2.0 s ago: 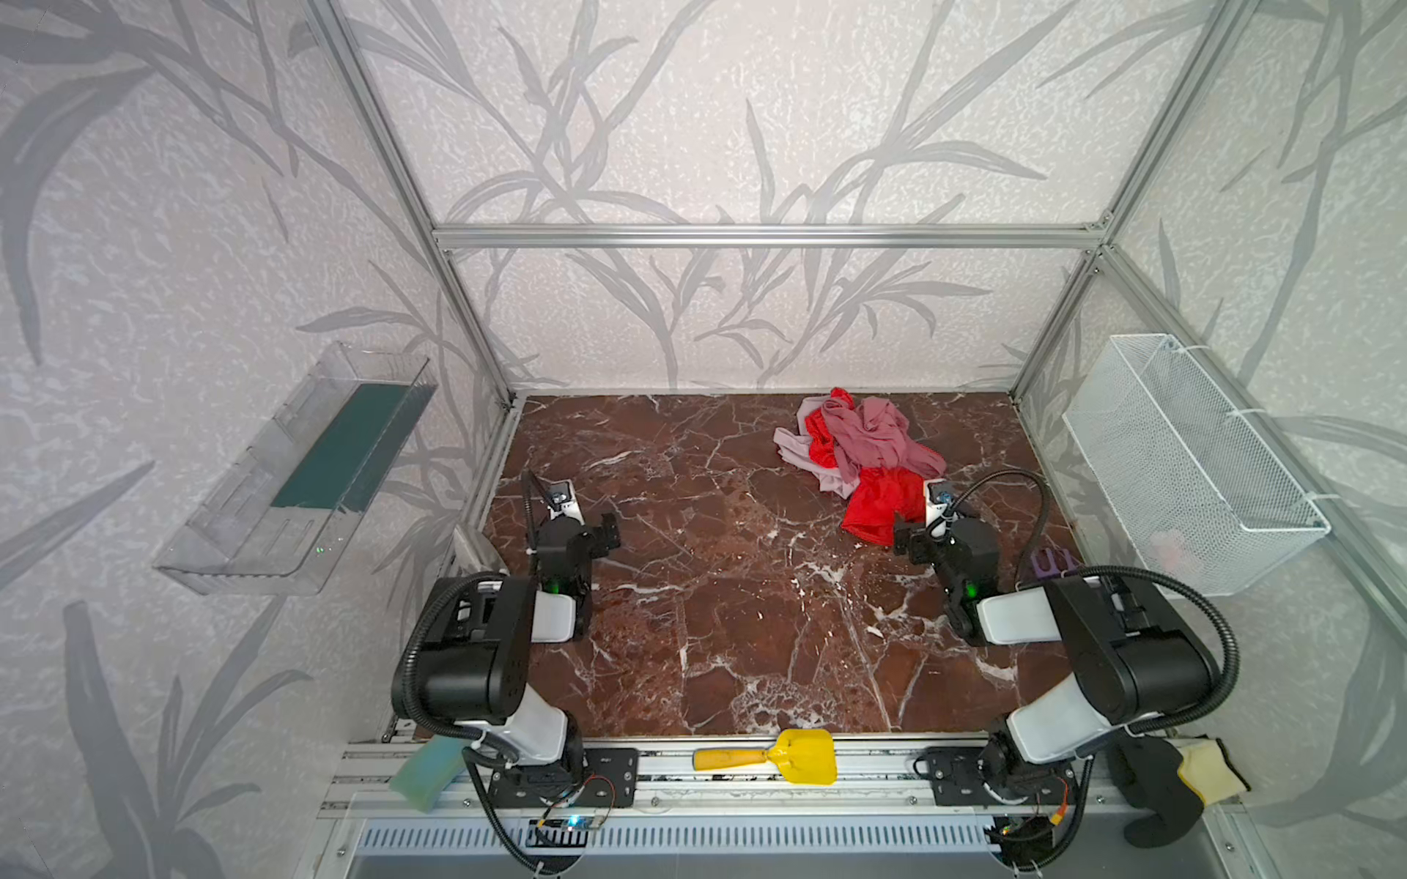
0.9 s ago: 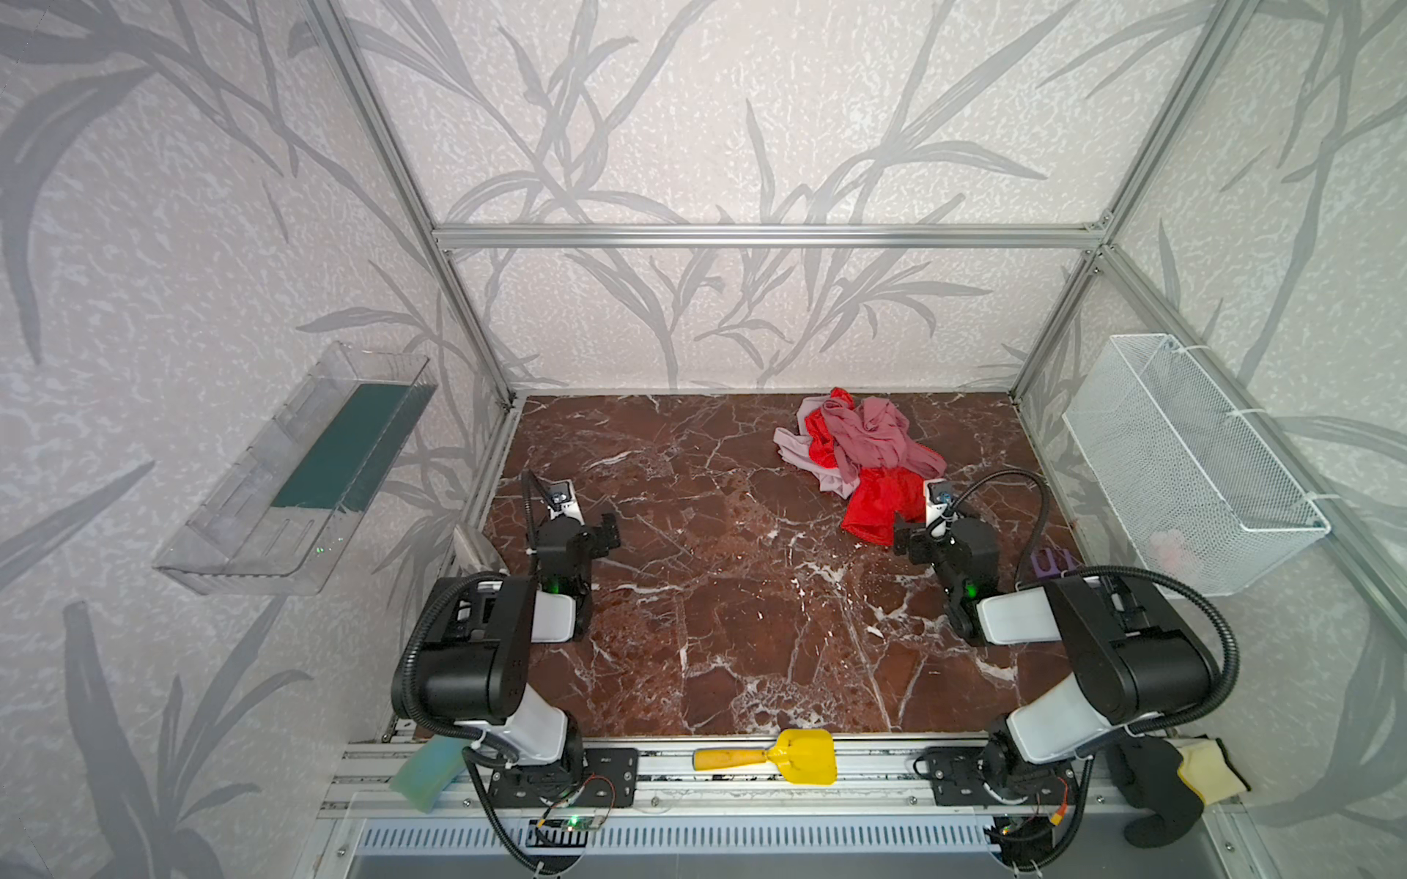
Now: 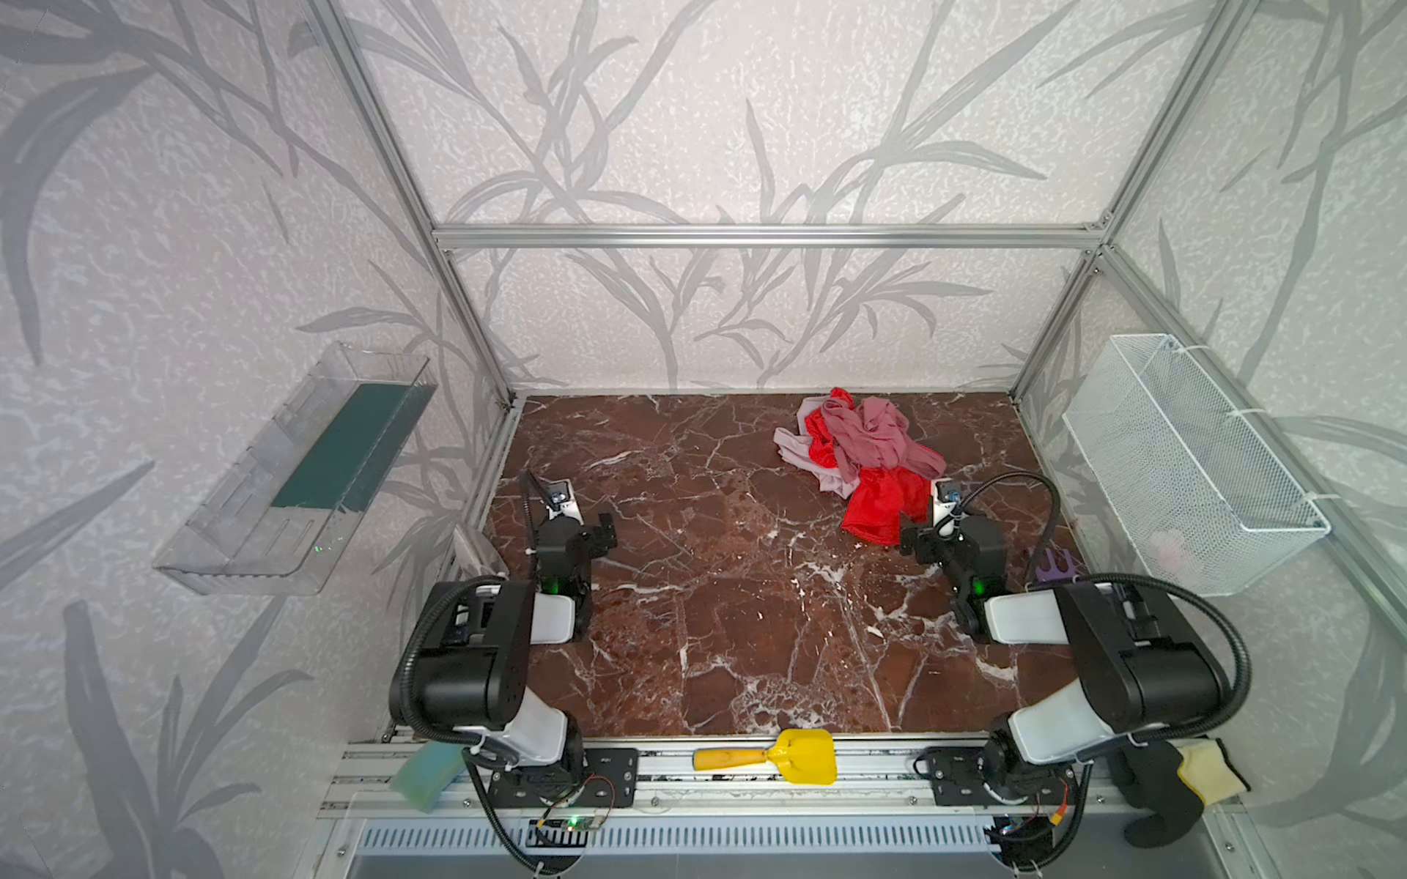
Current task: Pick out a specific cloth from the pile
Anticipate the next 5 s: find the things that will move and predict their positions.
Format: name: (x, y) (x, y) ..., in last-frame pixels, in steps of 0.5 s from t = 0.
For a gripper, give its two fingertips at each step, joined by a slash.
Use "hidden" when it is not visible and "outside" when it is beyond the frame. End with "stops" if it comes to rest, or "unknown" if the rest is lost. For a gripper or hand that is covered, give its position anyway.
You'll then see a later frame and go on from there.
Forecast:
light pink cloth: (818, 450) (818, 450) (818, 450) (818, 450) (818, 450) (818, 450) (822, 455) (824, 458) (813, 450) (826, 446) (844, 434)
dark rose cloth: (882, 437) (882, 437) (882, 437) (882, 437) (882, 437) (882, 437) hidden hidden (905, 446) (919, 444) (921, 442)
robot's left gripper: (550, 516)/(598, 506) (553, 446)/(592, 434) (595, 471)/(628, 459) (600, 472)/(632, 460) (601, 477)/(633, 466) (602, 479)/(634, 468) (604, 480)/(635, 469) (605, 476)/(635, 464) (607, 469)/(637, 456) stops
robot's right gripper: (901, 513)/(952, 505) (855, 444)/(891, 434) (772, 451)/(795, 441) (760, 450)/(782, 441) (763, 440)/(788, 429) (776, 445)/(795, 436) (789, 443)/(789, 443) (816, 400)/(816, 400) (862, 385)/(863, 385) (889, 359)/(889, 359) (899, 335)/(899, 335)

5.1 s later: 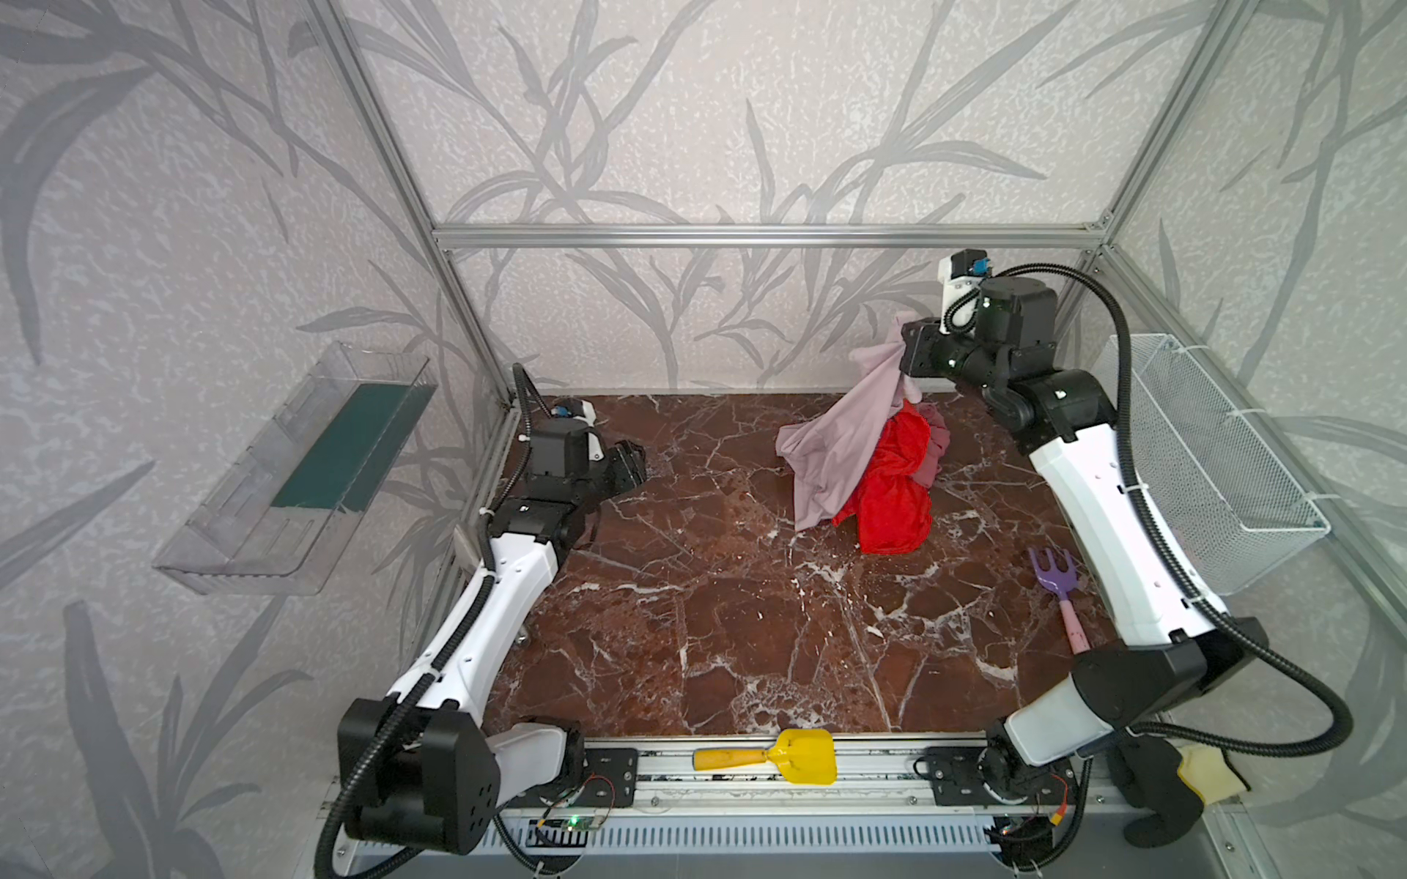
light pink cloth: (846, 433) (861, 424) (818, 455) (750, 464) (695, 457) (675, 497) (666, 525) (657, 521) (644, 516) stops
robot's left gripper: (614, 462)/(644, 451) (609, 459)/(638, 448) (586, 451)/(618, 439) (564, 463)/(599, 452) (550, 473)/(587, 461) (541, 481)/(578, 469) (544, 488)/(581, 476) (631, 498)/(650, 495) (738, 554)/(749, 556) (749, 557)/(764, 560) (744, 547)/(761, 551)
robot's right gripper: (903, 328)/(903, 328) (897, 294)/(897, 294) (848, 287)/(848, 287) (745, 313)/(745, 313) (663, 332)/(663, 332) (600, 419)/(600, 419) (582, 458)/(605, 451) (690, 454)/(713, 447) (828, 517)/(852, 512) (864, 531)/(889, 529) (872, 526)/(895, 526)

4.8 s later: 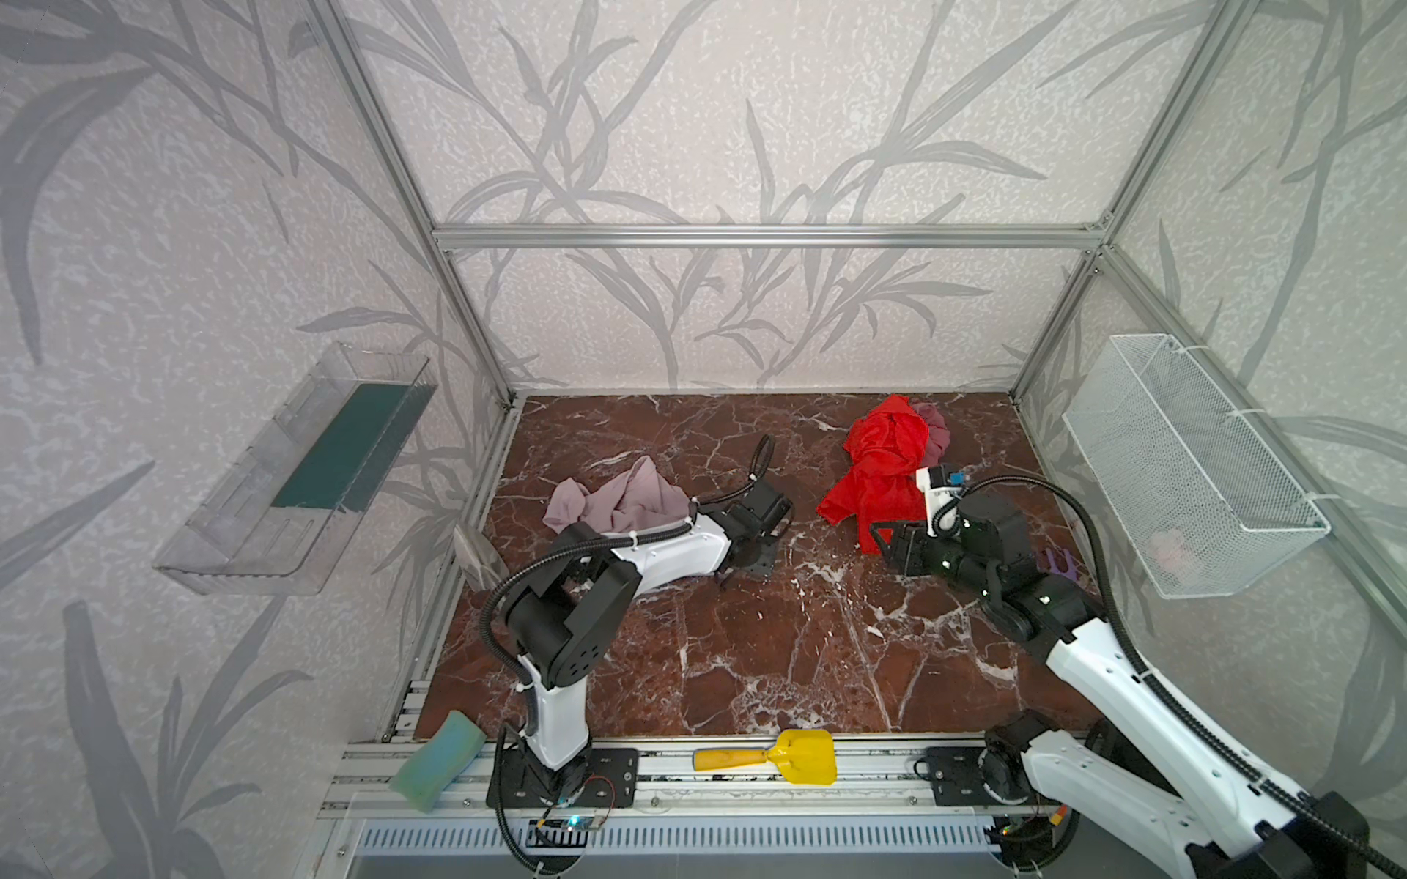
light pink cloth: (644, 516) (644, 516) (649, 516) (674, 515) (678, 517) (673, 522) stops
robot's left gripper: (745, 551)/(761, 554) (744, 552)/(756, 555) (756, 545)/(756, 545) (769, 497)/(770, 497) (684, 471)/(684, 470) (635, 487)/(635, 487) (625, 483)/(625, 483) (618, 472)/(631, 468) (658, 495)/(677, 492) (687, 560)/(704, 559) (693, 576)/(709, 575)

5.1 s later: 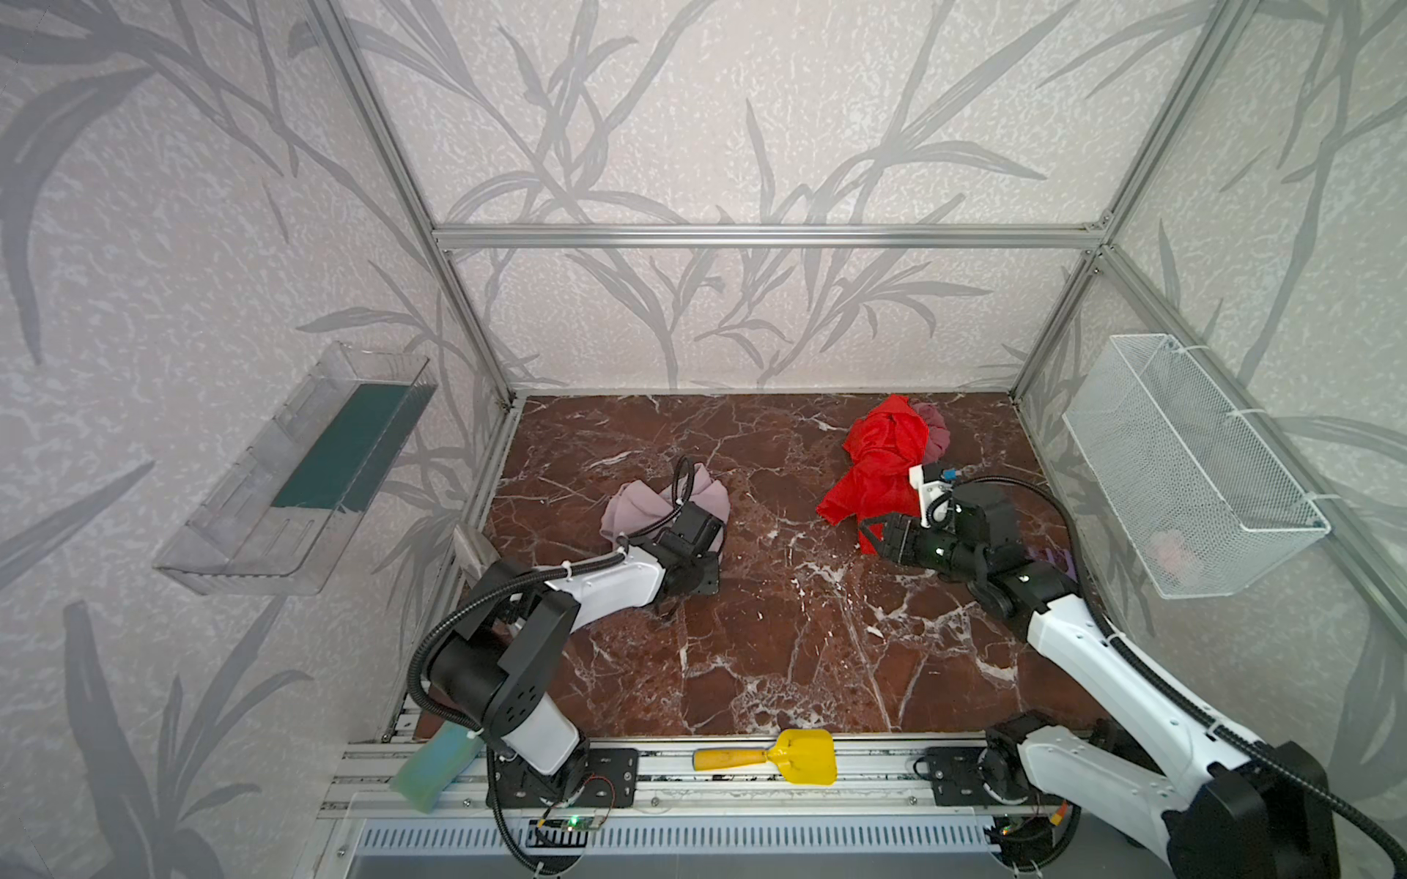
light pink cloth: (666, 523) (666, 523) (666, 521) (668, 519) (669, 525) (664, 525) (662, 525) (663, 527) (644, 512) (622, 486) (616, 481)
robot's left gripper: (692, 576)/(709, 575) (680, 568)/(700, 567) (684, 562)/(698, 562) (681, 557)/(681, 557) (647, 509)/(647, 509) (631, 509)/(631, 509) (627, 495)/(641, 491) (670, 529)/(681, 527) (638, 513)/(646, 510) (610, 478)/(621, 472) (578, 494)/(617, 483)
robot's right gripper: (861, 524)/(880, 528) (862, 521)/(880, 525) (860, 517)/(878, 522) (864, 516)/(882, 521) (865, 517)/(883, 521) (866, 512)/(885, 516) (865, 509)/(884, 513) (865, 507)/(884, 511) (863, 505)/(882, 510) (863, 490)/(884, 494) (919, 508)/(959, 508)

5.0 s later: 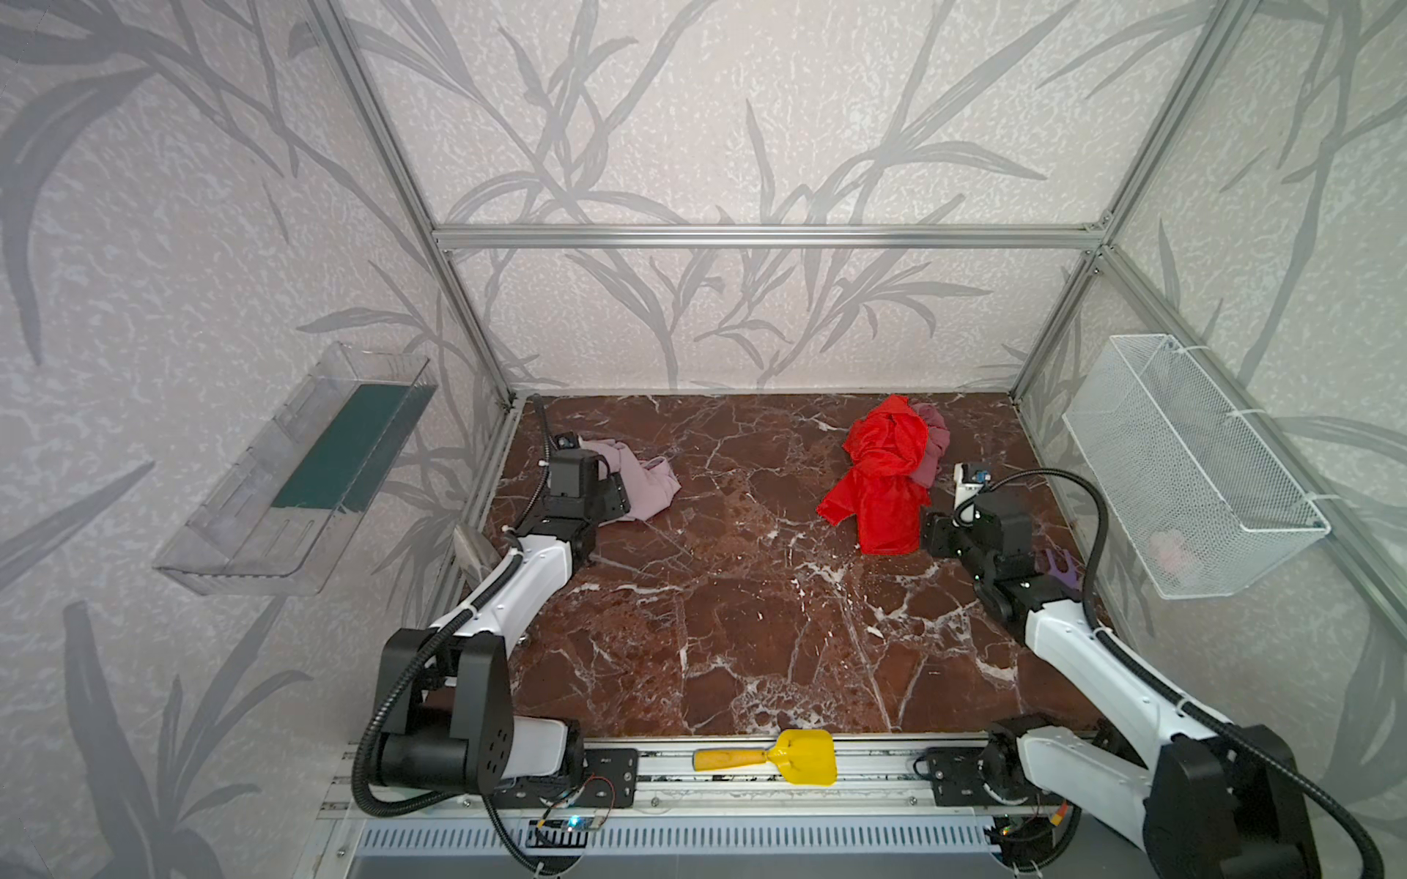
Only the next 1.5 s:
robot's left gripper: (578, 494)/(617, 483) (545, 512)/(587, 503) (557, 522)/(598, 515) (559, 517)/(602, 510)

